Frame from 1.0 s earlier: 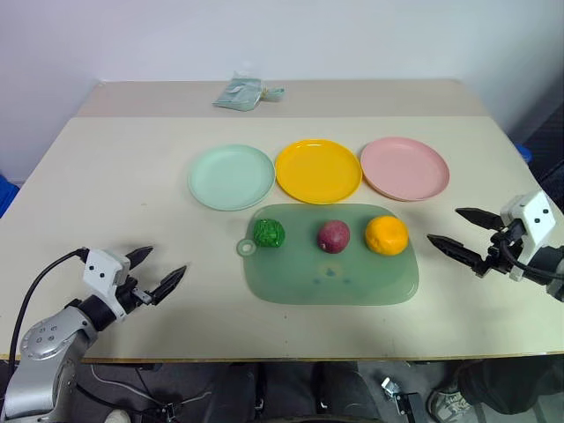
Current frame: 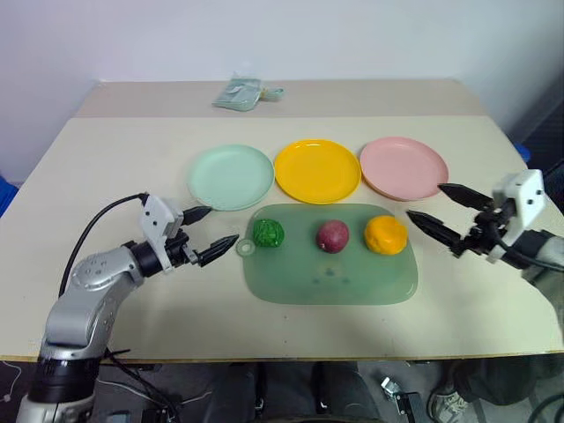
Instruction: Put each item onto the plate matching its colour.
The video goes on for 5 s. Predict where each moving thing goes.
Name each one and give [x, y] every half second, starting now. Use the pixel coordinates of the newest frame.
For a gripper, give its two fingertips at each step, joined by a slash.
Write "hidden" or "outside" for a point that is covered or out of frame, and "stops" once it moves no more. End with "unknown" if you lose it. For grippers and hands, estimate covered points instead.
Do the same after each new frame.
green leafy vegetable: [269, 233] [270, 232] [271, 232] [252, 209] [231, 186] [222, 177] stops
purple-red round fruit: [335, 236] [335, 236] [335, 236] [335, 236] [335, 236] [335, 236] [335, 236] [372, 166] [418, 178] stops
left gripper: [212, 208]/[240, 235] [246, 211]/[264, 238] [270, 217]/[282, 238] [245, 196]/[260, 209] [220, 174]/[236, 180] [208, 180]/[236, 205] [250, 227]/[269, 263] [255, 239]/[271, 277] [261, 238]/[279, 276] stops
right gripper: [437, 185]/[406, 211] [429, 207]/[400, 239] [457, 231]/[426, 263] [433, 222]/[403, 255] [404, 211]/[376, 245] [368, 206]/[342, 238] [345, 217]/[321, 246] [379, 154]/[355, 170] [416, 160]/[396, 167] [410, 179]/[388, 195] [394, 213]/[375, 235]

